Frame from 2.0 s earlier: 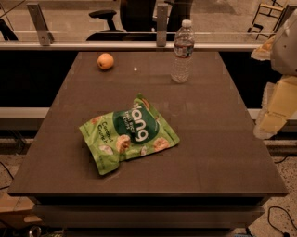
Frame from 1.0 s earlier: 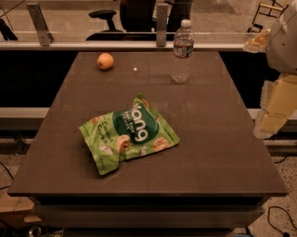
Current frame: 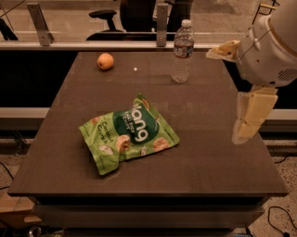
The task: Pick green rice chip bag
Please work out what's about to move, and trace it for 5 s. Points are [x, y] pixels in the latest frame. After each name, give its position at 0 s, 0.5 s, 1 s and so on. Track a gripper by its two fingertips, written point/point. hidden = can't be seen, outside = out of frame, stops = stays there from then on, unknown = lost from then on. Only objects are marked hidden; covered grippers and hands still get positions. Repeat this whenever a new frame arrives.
robot gripper: [207, 55]/[236, 141] [195, 59]/[226, 143] [183, 65]/[214, 145] [174, 73]/[204, 148] [168, 81]/[197, 151] [164, 81]/[190, 150] [165, 78]/[184, 147] [164, 79]/[180, 147] [159, 85]/[174, 153] [154, 92]/[167, 158] [148, 95]/[161, 162]

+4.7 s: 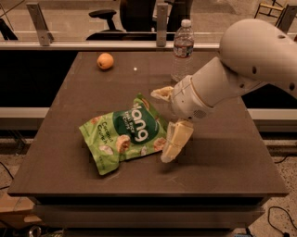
green rice chip bag: [128, 134] [127, 135] [123, 140] [118, 145] stops
robot gripper: [152, 94]/[165, 160] [146, 96]/[159, 164] [141, 103]/[150, 154] [140, 112]/[144, 135] [143, 116]/[144, 120] [147, 114]/[149, 119] [149, 113]/[151, 118] [150, 112]/[152, 117] [149, 112]/[151, 117] [147, 92]/[155, 139] [146, 76]/[158, 153]

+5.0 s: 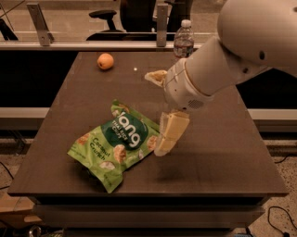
green rice chip bag: [117, 144] [117, 144] [117, 144] [117, 144] [116, 146] [112, 146] [111, 145] [111, 145] [117, 140] [127, 128] [131, 113]
robot gripper: [146, 76]/[158, 153] [132, 81]/[149, 156] [118, 87]/[140, 160] [109, 95]/[132, 166] [103, 105]/[125, 168] [101, 117]/[118, 167] [101, 122]/[114, 165] [101, 123]/[114, 165] [108, 118]/[121, 157] [120, 105]/[131, 142] [126, 90]/[135, 127]

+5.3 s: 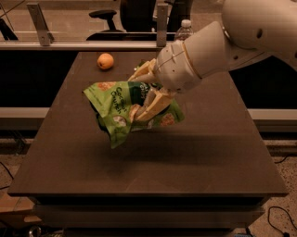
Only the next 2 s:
green rice chip bag: [133, 105] [133, 100] [135, 95] [137, 91] [142, 86]
robot gripper: [129, 81]/[136, 119] [129, 75]/[138, 114] [131, 71]/[140, 111] [134, 66]/[143, 106] [140, 61]/[148, 102]

